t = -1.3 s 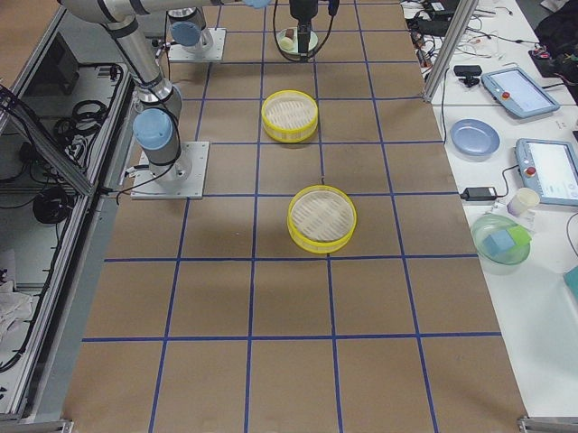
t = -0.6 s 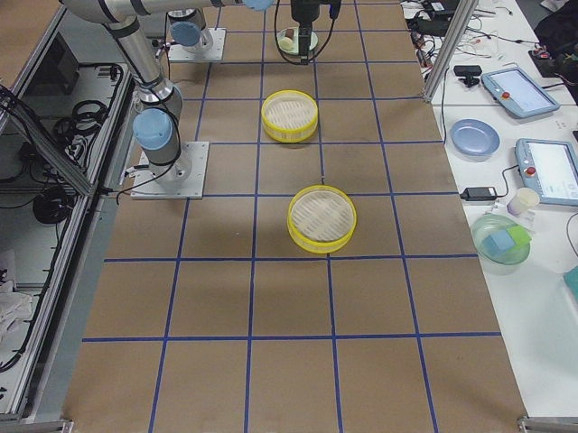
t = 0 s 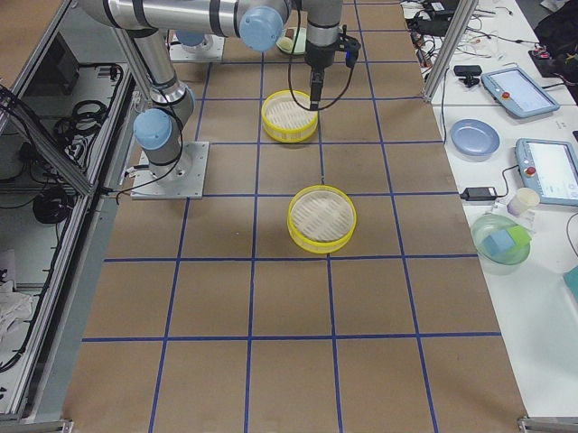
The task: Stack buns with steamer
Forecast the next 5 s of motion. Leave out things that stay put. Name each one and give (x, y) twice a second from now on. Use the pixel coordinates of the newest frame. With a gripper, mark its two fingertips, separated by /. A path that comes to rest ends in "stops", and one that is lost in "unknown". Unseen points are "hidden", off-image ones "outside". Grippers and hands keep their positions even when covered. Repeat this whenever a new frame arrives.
yellow steamer basket: (322, 218) (322, 218) (322, 218) (322, 218) (318, 209) (315, 198) (312, 180) (309, 160) (307, 141) (304, 140) (302, 139)
robot's left gripper: outside (298, 5)/(295, 13) (295, 22)/(288, 27) (293, 33)/(287, 37) (293, 40)/(287, 44) (290, 40)/(287, 43) (293, 40)/(293, 41) (307, 31)/(307, 32) (307, 45)/(307, 46) (301, 70)/(301, 70) (293, 86)/(293, 87)
robot's right gripper: (317, 91)/(315, 110) (331, 158)/(334, 182) (333, 215)/(340, 239) (327, 238)/(333, 256) (328, 247)/(328, 249) (324, 230)/(325, 232) (325, 201)/(326, 203) (323, 181)/(324, 183) (309, 164)/(309, 166) (304, 162)/(304, 164) (303, 162)/(303, 164)

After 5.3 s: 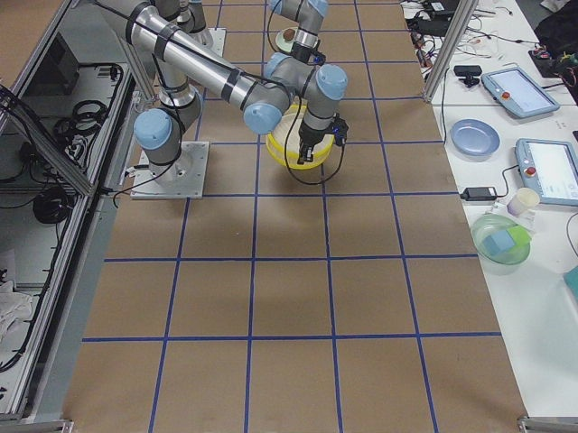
yellow steamer basket: (300, 138) (300, 135) (300, 132) (301, 129) (298, 112) (295, 105) stops
robot's left gripper: (288, 92)/(288, 93) (292, 85)/(294, 90) (293, 83)/(295, 90) (307, 64)/(311, 72) (317, 22)/(318, 33) (310, 6)/(307, 16) (298, 19)/(294, 26) (298, 27)/(293, 34) (298, 31)/(293, 38) (296, 33)/(292, 39) (294, 37)/(293, 38)
robot's right gripper: (300, 161)/(300, 163) (300, 155)/(300, 157) (300, 154)/(300, 156) (300, 151)/(300, 153) (299, 131)/(299, 132) (295, 121)/(295, 123) stops

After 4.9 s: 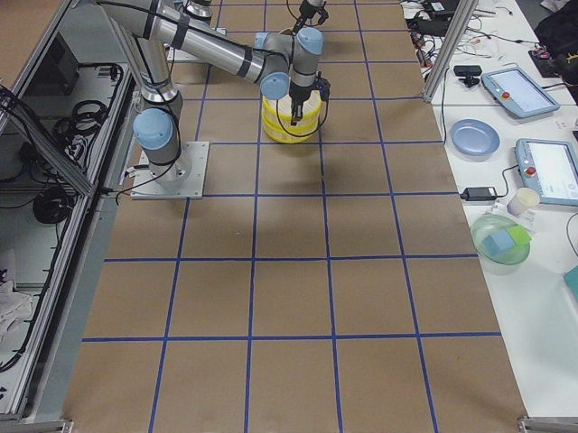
brown bun: (289, 34) (294, 30) (298, 26) (300, 23) (299, 21) (298, 19) (302, 28) hidden hidden hidden (302, 91)
robot's left gripper: (294, 37)/(293, 38) (298, 39)/(297, 39) (305, 32)/(305, 32) (310, 16)/(310, 17) (310, 15)/(310, 15) (307, 20)/(307, 20) (304, 32)/(305, 32) (301, 53)/(301, 53) (298, 69)/(298, 69) (297, 69)/(300, 70) (309, 44)/(315, 48)
robot's right gripper: (293, 123)/(293, 124) (293, 123)/(293, 125) (297, 115)/(299, 127) (295, 118)/(296, 127) (295, 121)/(295, 123) (296, 121)/(297, 122) (297, 122)/(298, 123) (297, 122)/(298, 123) (296, 123)/(296, 124) (293, 119)/(296, 129) (302, 105)/(305, 121)

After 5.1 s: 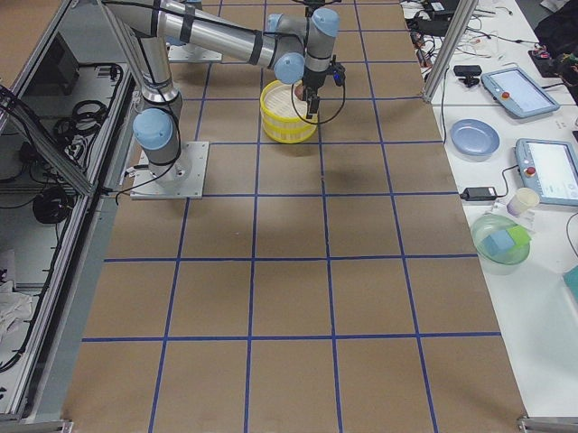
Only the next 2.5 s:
robot's left gripper: (310, 41)/(316, 45) outside/(316, 6) outside outside outside outside
robot's right gripper: (304, 102)/(308, 118) (319, 66)/(320, 83) (320, 48)/(320, 66) (312, 52)/(311, 68) stops

